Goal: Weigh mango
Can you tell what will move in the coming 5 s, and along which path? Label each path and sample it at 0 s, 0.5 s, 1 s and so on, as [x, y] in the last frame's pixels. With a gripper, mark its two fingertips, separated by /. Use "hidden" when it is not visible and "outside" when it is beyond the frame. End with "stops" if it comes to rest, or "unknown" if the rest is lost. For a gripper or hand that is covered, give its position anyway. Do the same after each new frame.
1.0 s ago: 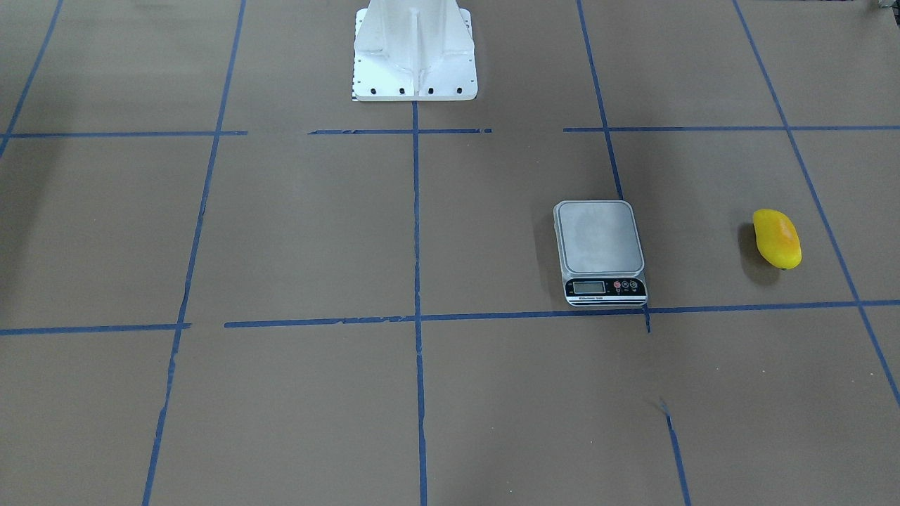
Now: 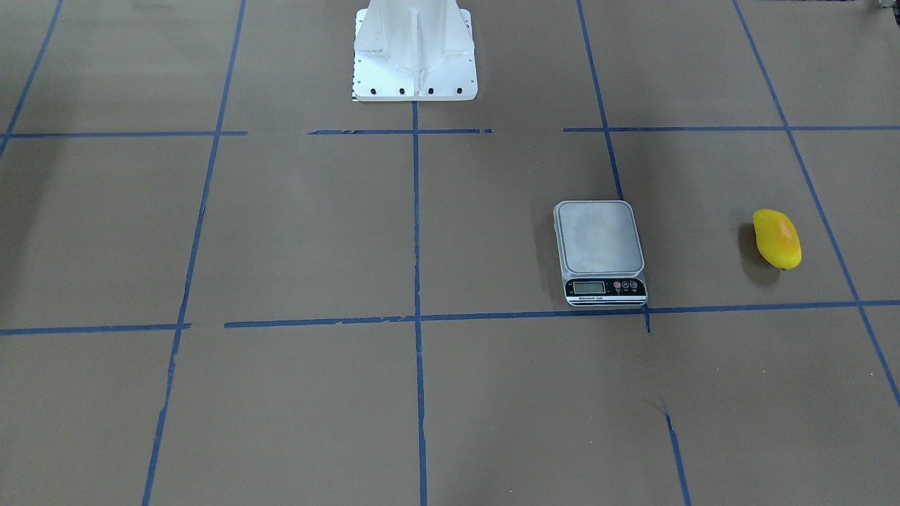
yellow mango: [776, 239] [776, 239] [776, 239] [776, 239] [776, 239] [769, 236] [762, 234] [707, 231] [634, 227] [610, 226] [606, 225]
robot's left gripper: outside outside outside/[847, 234] [824, 249]/[775, 245] [816, 248]/[768, 245] [803, 244]/[758, 242] [770, 238]/[739, 234] [703, 235]/[672, 232] [641, 234]/[610, 231] [617, 232]/[586, 229] [655, 232]/[608, 227]

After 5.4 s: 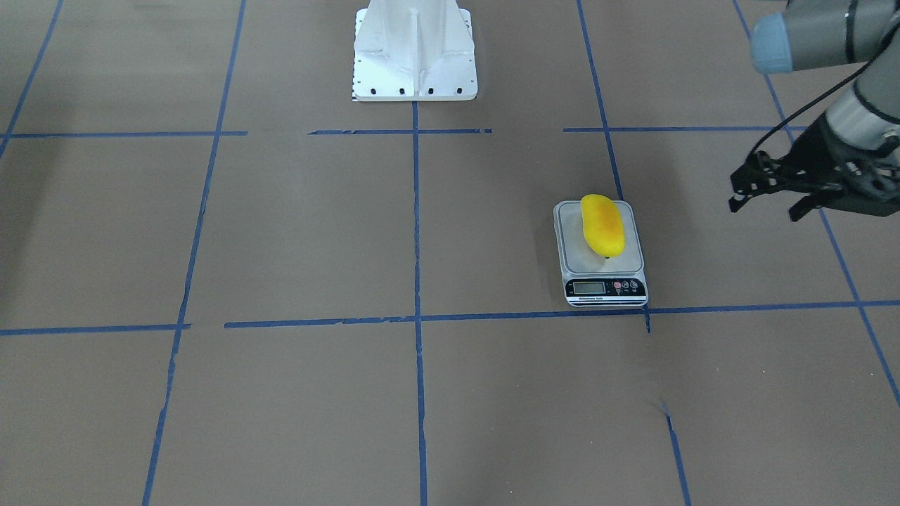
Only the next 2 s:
robot's left gripper: [787, 218]/[730, 209] outside outside stops

